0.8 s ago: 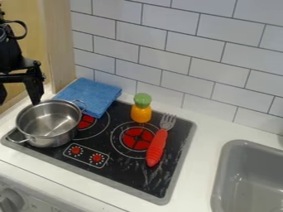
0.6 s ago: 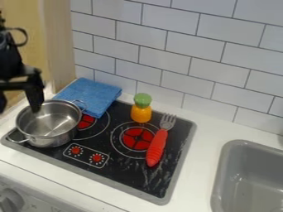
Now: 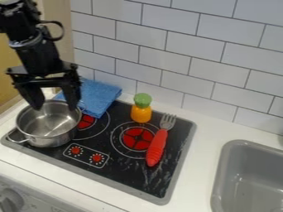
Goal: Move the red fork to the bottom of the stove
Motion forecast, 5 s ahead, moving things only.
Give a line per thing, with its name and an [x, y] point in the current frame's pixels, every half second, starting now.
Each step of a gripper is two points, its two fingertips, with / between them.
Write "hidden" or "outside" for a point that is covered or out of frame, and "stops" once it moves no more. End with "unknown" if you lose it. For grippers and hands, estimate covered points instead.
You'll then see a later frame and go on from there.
red-handled toy fork: [159, 141] [159, 141] [159, 141] [157, 140] [155, 138] [154, 137] [162, 143] [170, 150] [167, 146] [172, 146] [168, 150]
black robot gripper: [38, 110]/[73, 110] [83, 125]/[120, 127] [120, 143]/[160, 149] [133, 144]/[171, 151] [141, 141]/[166, 147] [144, 139]/[163, 144] [152, 147]/[171, 152] [160, 154]/[178, 161] [156, 150]/[177, 156] [161, 153]/[184, 153] [160, 160]/[179, 150]

